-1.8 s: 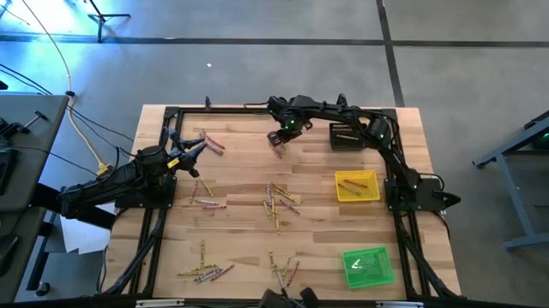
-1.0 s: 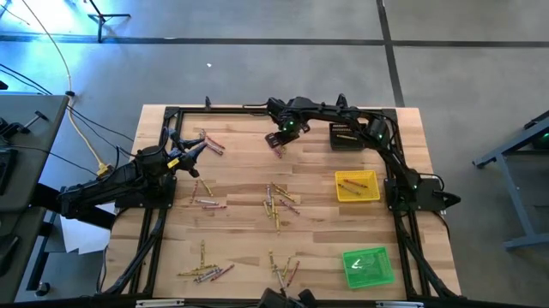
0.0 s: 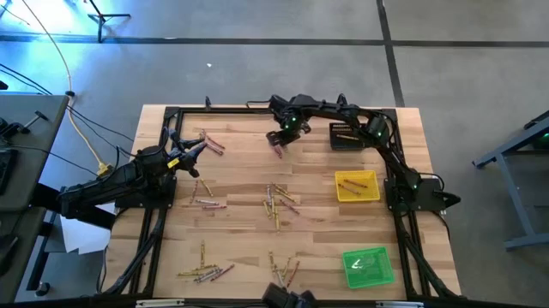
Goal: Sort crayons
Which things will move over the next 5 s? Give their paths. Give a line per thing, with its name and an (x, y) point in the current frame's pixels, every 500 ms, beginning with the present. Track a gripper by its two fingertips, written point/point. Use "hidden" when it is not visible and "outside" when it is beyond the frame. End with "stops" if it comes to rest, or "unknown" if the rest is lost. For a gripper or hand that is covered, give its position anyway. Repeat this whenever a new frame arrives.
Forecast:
gold crayon: (281, 146) hidden hidden hidden hidden hidden hidden hidden hidden (345, 140) (345, 140)
pink crayon: (275, 150) (275, 150) (275, 150) (272, 152) (269, 153) (265, 155) stops
pink crayon: (278, 148) (278, 148) (278, 148) (275, 150) (272, 153) (268, 154) stops
robot's right gripper: (282, 147)/(286, 146) (287, 153)/(290, 151) (285, 153)/(288, 151) (285, 153)/(285, 153) (283, 156)/(283, 156) (297, 143)/(297, 142) (336, 127)/(336, 126) (346, 141)/(348, 141) (333, 132)/(337, 132) (290, 106)/(293, 105) (282, 121)/(284, 119)

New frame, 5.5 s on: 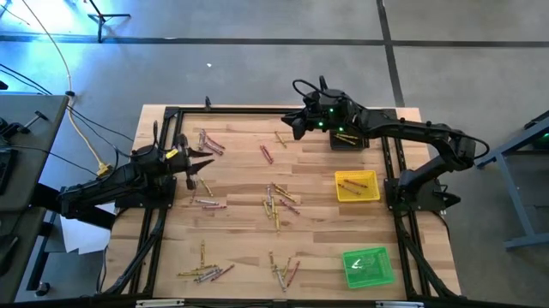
pink crayon: (215, 143) (215, 143) (215, 143) hidden hidden hidden hidden (215, 143) hidden hidden (241, 122)
robot's left gripper: (213, 155)/(214, 160) (202, 137)/(203, 140) (202, 129)/(204, 131) (222, 140)/(224, 143) (218, 142)/(219, 144) (222, 147)/(222, 149) (217, 139)/(217, 141) (213, 139)/(213, 141) (213, 142)/(212, 143) (214, 142)/(214, 142) (238, 128)/(238, 128)
robot's right gripper: (283, 118)/(285, 116) (283, 118)/(285, 116) (283, 117)/(286, 116) (298, 125)/(301, 124) (312, 138)/(315, 136) (313, 139)/(316, 136) (314, 137)/(316, 134) (313, 137)/(316, 134) (313, 137)/(316, 134) (313, 137)/(316, 134) (318, 127)/(321, 125)

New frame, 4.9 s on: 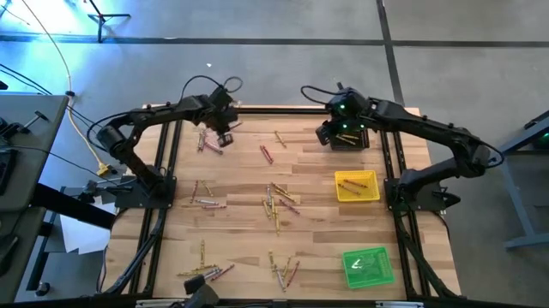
pink crayon: (233, 127) (271, 106) (283, 100) (289, 98) (292, 98) (293, 101) (301, 105) (312, 110) hidden (350, 192) (350, 192)
robot's left gripper: (229, 130)/(229, 130) (273, 109)/(273, 109) (284, 102)/(284, 102) (290, 107)/(290, 107) (292, 108)/(292, 108) (294, 112)/(294, 112) (293, 110)/(293, 110) (290, 109)/(292, 112) (281, 115)/(284, 118) (279, 115)/(282, 118) (243, 125)/(247, 128)
robot's right gripper: (319, 130)/(322, 127) (306, 107)/(309, 105) (300, 99)/(305, 96) (298, 98)/(302, 95) (293, 100)/(297, 98) (288, 102)/(291, 99) (289, 101)/(290, 100) (301, 104)/(301, 104) (350, 163)/(350, 163) (351, 187)/(353, 186) (351, 188)/(354, 185)

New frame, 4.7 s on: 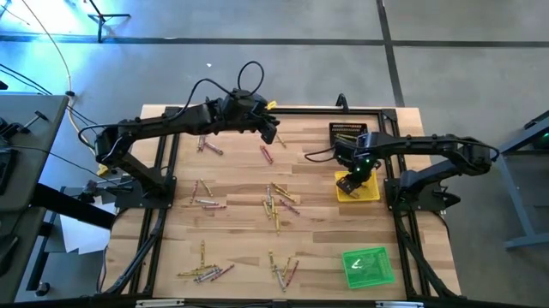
silver crayon: (214, 148) (214, 148) hidden hidden (214, 148) (214, 148) hidden hidden hidden hidden (297, 114)
robot's left gripper: (276, 118)/(279, 121) (217, 128)/(221, 132) (215, 148)/(216, 152) (215, 151)/(213, 154) (217, 148)/(216, 152) (218, 145)/(217, 149) (217, 145)/(215, 149) (216, 145)/(216, 148) (220, 142)/(220, 143) (255, 121)/(255, 121) (302, 109)/(302, 109)
robot's right gripper: (351, 188)/(354, 186) (350, 187)/(353, 184) (349, 187)/(352, 184) (349, 187)/(352, 184) (349, 186)/(352, 183) (349, 186)/(352, 183) (348, 186)/(352, 183) (348, 186)/(352, 183) (348, 185)/(352, 182) (341, 164)/(345, 162) (315, 117)/(317, 116)

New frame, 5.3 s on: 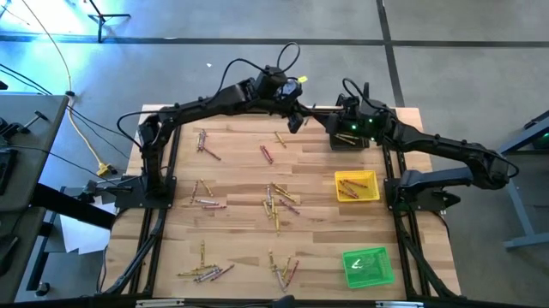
silver crayon: (311, 115) (314, 112) (317, 110) hidden hidden hidden hidden hidden hidden hidden (365, 280)
robot's left gripper: (311, 112)/(311, 112) (316, 107)/(316, 107) (319, 108)/(319, 108) (319, 106)/(319, 106) (313, 111)/(315, 114) (283, 114)/(284, 117) (274, 99)/(275, 102) (271, 95)/(272, 98) (259, 104)/(260, 107) (212, 130)/(214, 132) (210, 146)/(210, 149)
robot's right gripper: (314, 115)/(317, 115) (314, 116)/(316, 116) (314, 113)/(316, 112) (313, 115)/(314, 115) (327, 131)/(327, 131) (354, 203)/(354, 203) (370, 247)/(370, 246) (377, 264)/(376, 264) (374, 270)/(372, 266) (363, 286)/(362, 285) (352, 258)/(352, 258)

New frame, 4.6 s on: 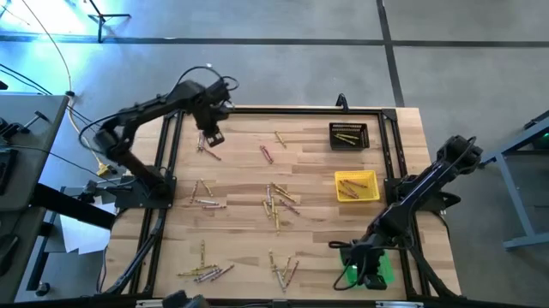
pink crayon: (212, 153) (212, 153) (212, 153) hidden hidden hidden hidden hidden (292, 100) (296, 103) (300, 106)
robot's left gripper: (212, 134)/(213, 136) (211, 146)/(211, 149) (209, 149)/(209, 152) (211, 150)/(210, 153) (215, 153)/(213, 158) (216, 155)/(215, 158) (218, 157)/(218, 157) (270, 127)/(270, 127) (293, 98)/(293, 98) (298, 98)/(298, 98) (301, 104)/(301, 104)
robot's right gripper: (359, 284)/(359, 283) (351, 247)/(350, 247) (344, 203)/(344, 202) (340, 187)/(341, 184) (339, 179)/(341, 177) (336, 174)/(337, 171) (336, 167)/(338, 165) (325, 147)/(327, 146) (314, 112)/(318, 109) (309, 111)/(312, 109) (297, 113)/(302, 108)

